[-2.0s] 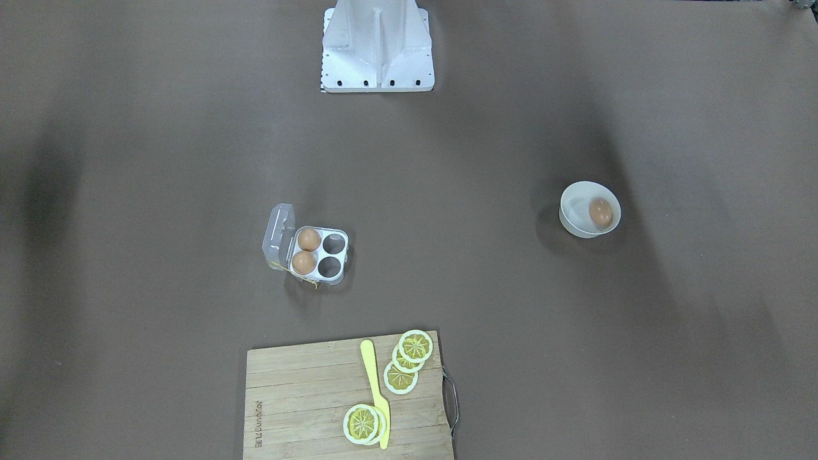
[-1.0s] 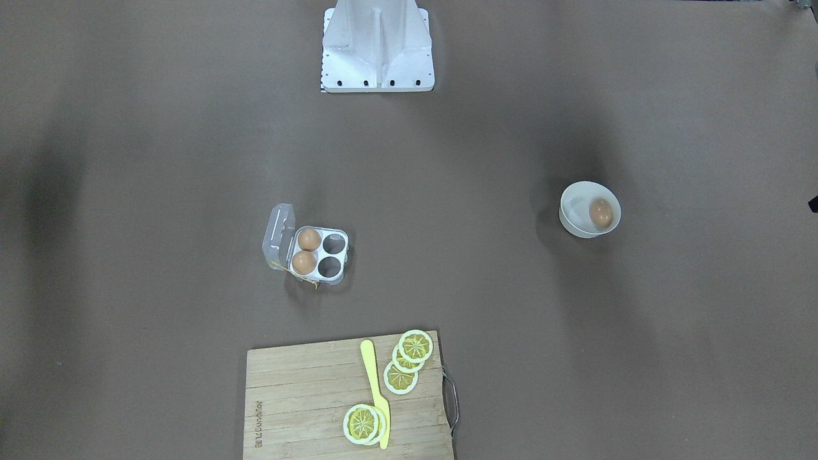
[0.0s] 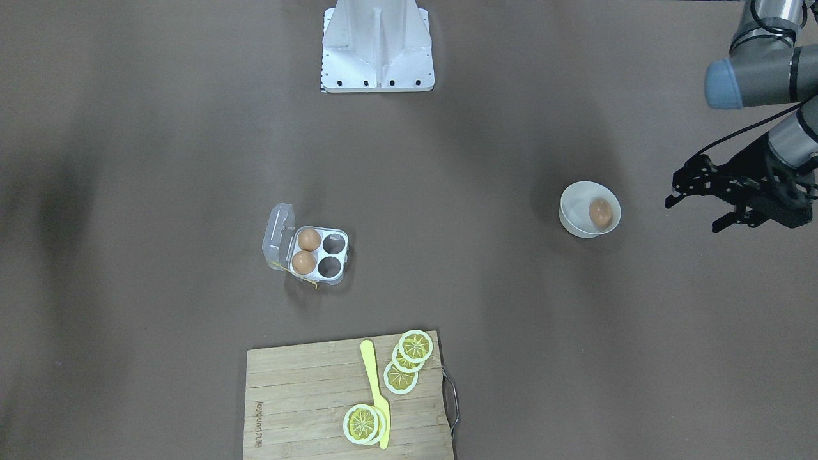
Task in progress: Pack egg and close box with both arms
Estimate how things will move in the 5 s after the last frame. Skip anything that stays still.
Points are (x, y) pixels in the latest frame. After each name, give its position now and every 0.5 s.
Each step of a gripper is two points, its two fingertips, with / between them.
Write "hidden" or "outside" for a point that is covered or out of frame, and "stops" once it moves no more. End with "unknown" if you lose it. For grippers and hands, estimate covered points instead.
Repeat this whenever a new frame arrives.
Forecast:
robot's left gripper: (712, 229)/(669, 206) (655, 219)/(618, 197) (630, 216)/(598, 196) (621, 218)/(591, 200) (618, 218)/(592, 202) (615, 218)/(589, 202) (610, 217)/(585, 201) (611, 218)/(586, 204) (604, 219)/(581, 204) (600, 220)/(577, 207) (597, 220)/(579, 209)

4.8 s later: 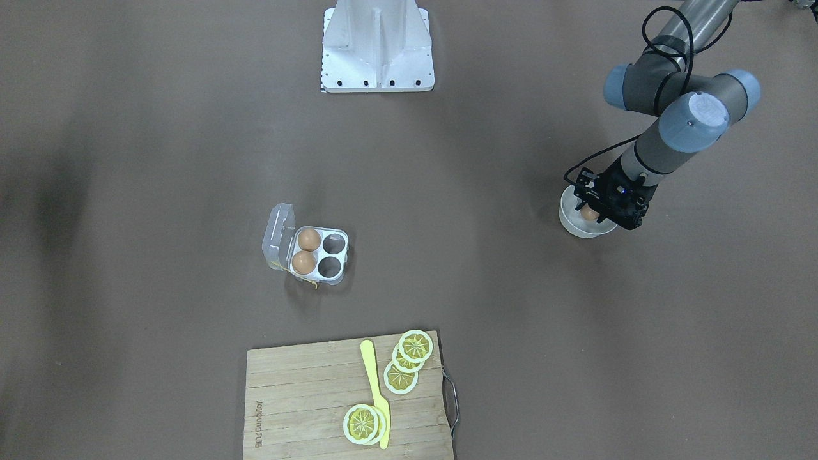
brown egg: (589, 211) (586, 210) (583, 209) (581, 208) (536, 231) (484, 251) (421, 251) (389, 242) (365, 243) (356, 251) (349, 257)
robot's left gripper: (598, 220)/(578, 208) (597, 220)/(579, 209) (595, 213)/(576, 201) (590, 219)/(570, 207) (536, 234)/(514, 222) (497, 267)/(475, 255) (425, 260)/(404, 247) (390, 245)/(369, 232) (373, 252)/(351, 240) (367, 265)/(344, 254) (359, 268)/(337, 258)

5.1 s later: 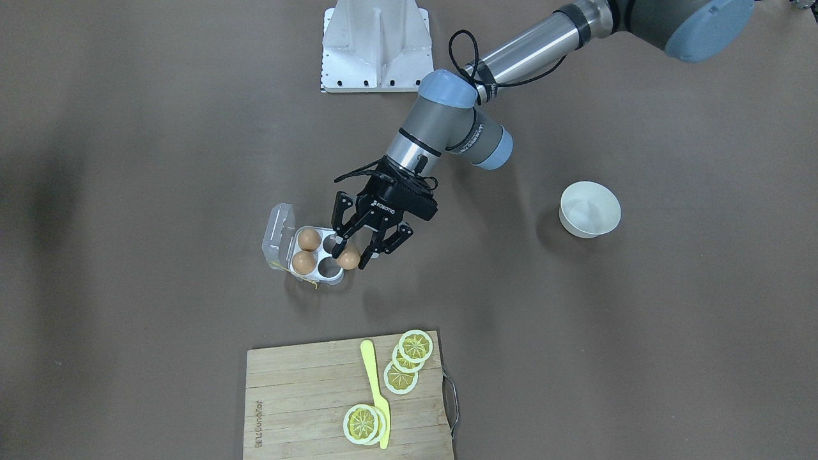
brown egg: (348, 258) (342, 251) (336, 244) stops
robot's left gripper: (358, 267)/(335, 257) (350, 261)/(328, 252) (344, 253)/(322, 243) (347, 247)/(315, 232) (352, 251)/(313, 231) (398, 284)/(359, 264) (502, 288)/(460, 273) (646, 275)/(600, 259) (693, 274)/(649, 261) (716, 277)/(674, 263) (736, 277)/(694, 263)
robot's right gripper: outside outside outside outside outside outside outside outside (59, 243)/(6, 277) (149, 237)/(123, 264) (219, 227)/(203, 249)

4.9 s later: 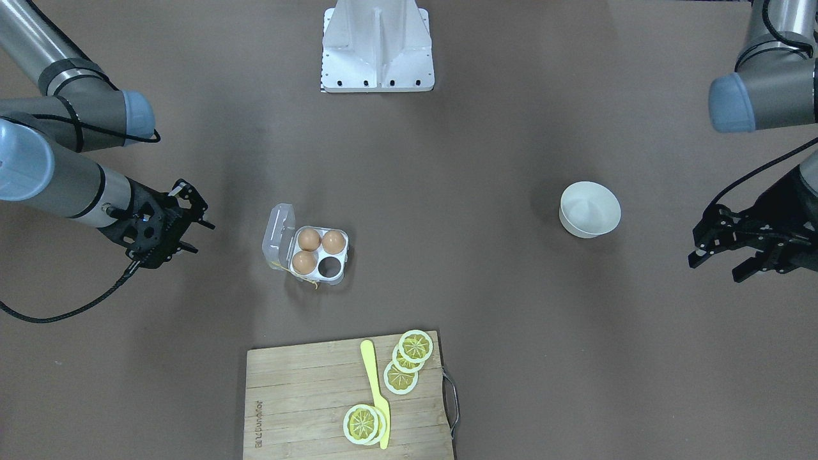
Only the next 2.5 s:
robot's left gripper: (733, 277)/(692, 263) (743, 274)/(702, 260) (744, 273)/(703, 259) (747, 272)/(706, 258) outside/(779, 259) outside
robot's right gripper: (211, 229)/(196, 251) (250, 219)/(237, 242) (287, 217)/(275, 241) (292, 226)/(277, 252) (172, 260)/(126, 300) outside

